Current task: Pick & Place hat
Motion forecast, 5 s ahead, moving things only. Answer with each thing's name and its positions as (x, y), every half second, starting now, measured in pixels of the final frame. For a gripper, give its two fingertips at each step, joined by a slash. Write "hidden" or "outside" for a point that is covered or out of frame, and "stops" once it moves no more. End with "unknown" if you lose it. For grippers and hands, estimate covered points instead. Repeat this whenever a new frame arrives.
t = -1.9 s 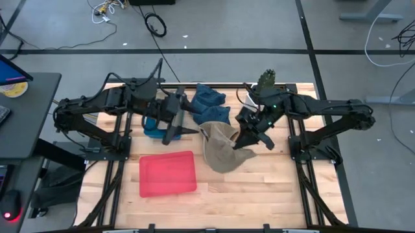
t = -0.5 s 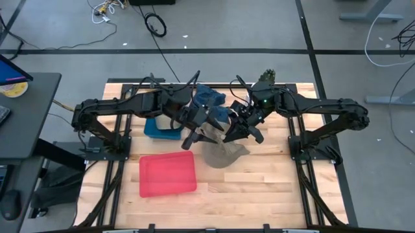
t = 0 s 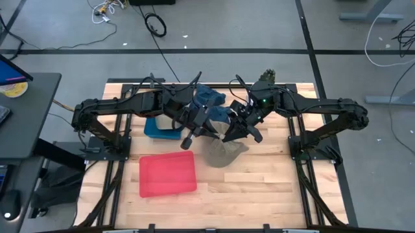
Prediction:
tan baseball cap: (224, 146) (215, 138) (185, 106) (172, 104) (170, 105) (169, 107) (169, 110) stops
robot's left gripper: (219, 136)/(219, 137) (208, 125)/(208, 125) (184, 93)/(184, 93) (174, 88)/(174, 88) (172, 88)/(172, 89) (170, 91)/(170, 91) (170, 99)/(170, 99) (172, 103)/(172, 103) (174, 98)/(174, 98) (168, 98)/(168, 99) (170, 98)/(170, 98)
robot's right gripper: (223, 141)/(223, 141) (233, 137)/(228, 133) (238, 133)/(232, 128) (238, 133)/(231, 128) (237, 133)/(231, 127) (236, 132)/(230, 126) (234, 129)/(229, 124) (232, 127)/(228, 122) stops

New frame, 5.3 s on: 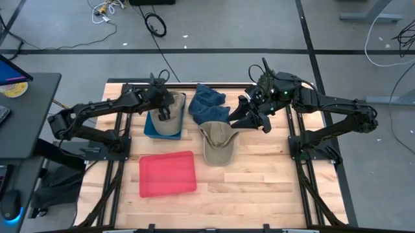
robot's left gripper: (171, 100)/(171, 100) (177, 98)/(177, 98) (171, 95)/(171, 95) (168, 96)/(168, 96) (167, 94)/(167, 94) (168, 99)/(168, 99) (166, 98)/(168, 98) (168, 96)/(175, 95) (167, 85)/(175, 87) (179, 93)/(185, 99) (188, 99)/(193, 103)
robot's right gripper: (232, 126)/(227, 120) (231, 126)/(227, 120) (231, 125)/(226, 119) (231, 125)/(226, 119) (231, 126)/(226, 119) (228, 127)/(225, 121) (227, 128)/(224, 121) (227, 128)/(224, 121) (228, 128)/(224, 122) (232, 136)/(231, 130) (238, 145)/(244, 143)

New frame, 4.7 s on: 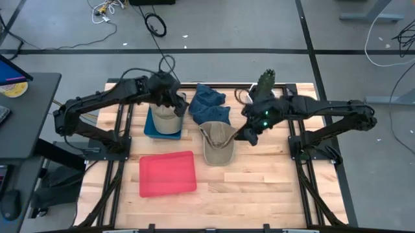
tan baseball cap: (218, 142) (218, 142) (218, 142) (218, 142) (221, 142) (230, 143) (239, 143) (241, 148) (237, 152) stops
robot's left gripper: (184, 99)/(189, 104) (190, 98)/(195, 103) (190, 98)/(195, 103) (190, 97)/(195, 103) (190, 96)/(195, 101) (191, 94)/(195, 100) (202, 101)/(200, 112) (207, 108)/(204, 120) (214, 123)/(208, 133) (218, 132)/(212, 142) (216, 137)/(212, 143)
robot's right gripper: (235, 139)/(238, 133) (233, 148)/(239, 148) (234, 146)/(240, 147) (228, 150)/(234, 151) (228, 151)/(228, 151) (232, 143)/(232, 143) (247, 147)/(247, 147) (253, 154)/(253, 154) (248, 158)/(248, 158) stops

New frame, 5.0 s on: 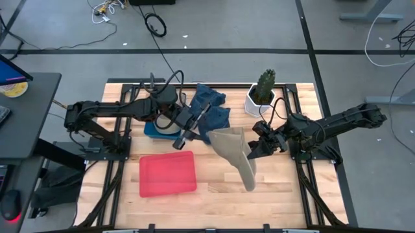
tan baseball cap: (235, 153) (234, 148) (201, 148) (205, 144) (173, 146) (165, 131) (169, 123) (168, 115) stops
robot's left gripper: (216, 137)/(212, 143) (214, 139)/(213, 140) (210, 143)/(209, 144) (198, 139)/(197, 139) (179, 142)/(179, 142) (165, 129)/(164, 130) (162, 119)/(161, 120) (165, 112)/(165, 112) (159, 111)/(158, 111) (156, 112)/(156, 113) (160, 115)/(160, 116)
robot's right gripper: (248, 157)/(247, 157) (246, 153)/(246, 153) (256, 147)/(247, 150) (258, 150)/(247, 153) (258, 152)/(247, 154) (250, 151)/(241, 151) (238, 143)/(234, 140) (231, 130)/(231, 129) (227, 134)/(227, 133) stops

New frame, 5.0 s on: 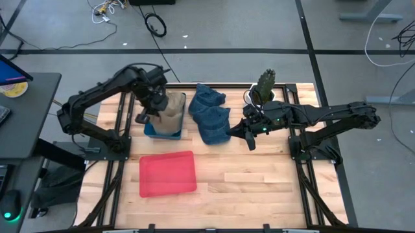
robot's left gripper: (160, 115)/(160, 116) (167, 109)/(166, 110) (164, 106)/(164, 106) (170, 99)/(171, 100) (169, 100)/(170, 101) (171, 97)/(171, 98) (170, 96)/(172, 102) (169, 91)/(171, 100) (176, 90)/(179, 99) (188, 114)/(188, 121) (189, 112)/(189, 119)
robot's right gripper: (227, 133)/(227, 133) (227, 133)/(227, 133) (227, 133)/(227, 133) (227, 133)/(227, 133) (227, 133)/(227, 133) (226, 133)/(226, 133) (226, 134)/(227, 132) (227, 135)/(228, 130) (233, 127)/(238, 124) (235, 138)/(239, 138) (232, 140)/(235, 145)

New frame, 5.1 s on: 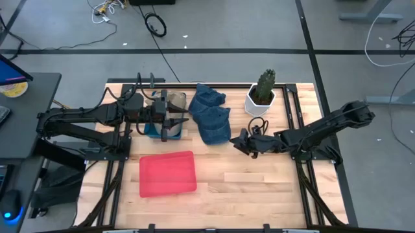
blue denim cap: (213, 124) (213, 124) (212, 123) (210, 121) (209, 118) (209, 112) (211, 108) (213, 118) stops
robot's left gripper: (189, 112)/(189, 119) (189, 111)/(189, 119) (189, 111)/(189, 118) (189, 112)/(189, 119) (189, 112)/(189, 119) (189, 112)/(189, 119) (187, 103)/(188, 107) (187, 105)/(188, 105) (188, 108)/(189, 108) (197, 108)/(194, 109) (196, 117)/(191, 118)
robot's right gripper: (230, 140)/(234, 146) (224, 140)/(229, 149) (222, 134)/(224, 141) (223, 135)/(223, 136) (222, 132)/(222, 132) (223, 124)/(223, 124) (231, 122)/(231, 122) (238, 129)/(238, 129) (239, 132)/(239, 132) (239, 131)/(239, 131) (238, 126)/(238, 126)

